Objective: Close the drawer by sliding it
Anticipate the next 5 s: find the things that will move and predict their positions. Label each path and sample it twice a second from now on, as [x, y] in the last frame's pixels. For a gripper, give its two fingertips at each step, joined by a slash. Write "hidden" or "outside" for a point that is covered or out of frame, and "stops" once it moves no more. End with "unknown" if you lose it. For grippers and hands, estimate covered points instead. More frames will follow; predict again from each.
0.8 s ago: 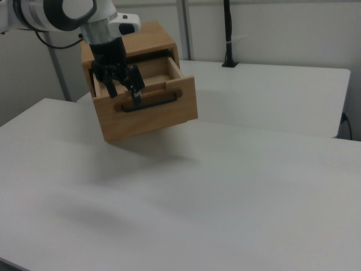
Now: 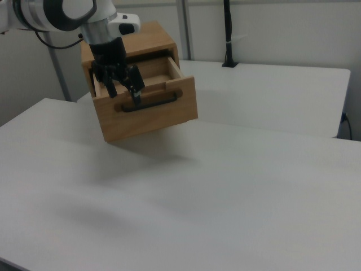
wooden drawer with black handle: [142, 96] [142, 96] [142, 96] [141, 96] [141, 95] [137, 86] [134, 77] [132, 73] [131, 68] stops
gripper: [137, 103]/[115, 97] [143, 103]/[116, 100] [161, 114]/[132, 117] [155, 119]/[153, 119] [154, 121]/[154, 121] [149, 107]/[149, 107] [145, 91]/[145, 91] [139, 82]/[139, 82] [136, 77]/[136, 77] [136, 77]/[136, 77] [131, 84]/[131, 84]

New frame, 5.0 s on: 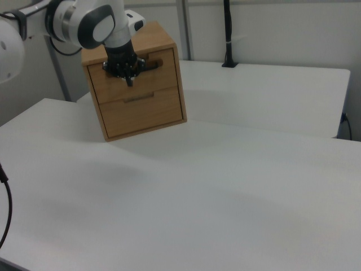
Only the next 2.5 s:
gripper: [130, 85]/[130, 85] [115, 87]/[115, 87] [100, 101]/[100, 100] [103, 107]/[103, 107] [119, 111]/[110, 110] [134, 107]/[109, 104]

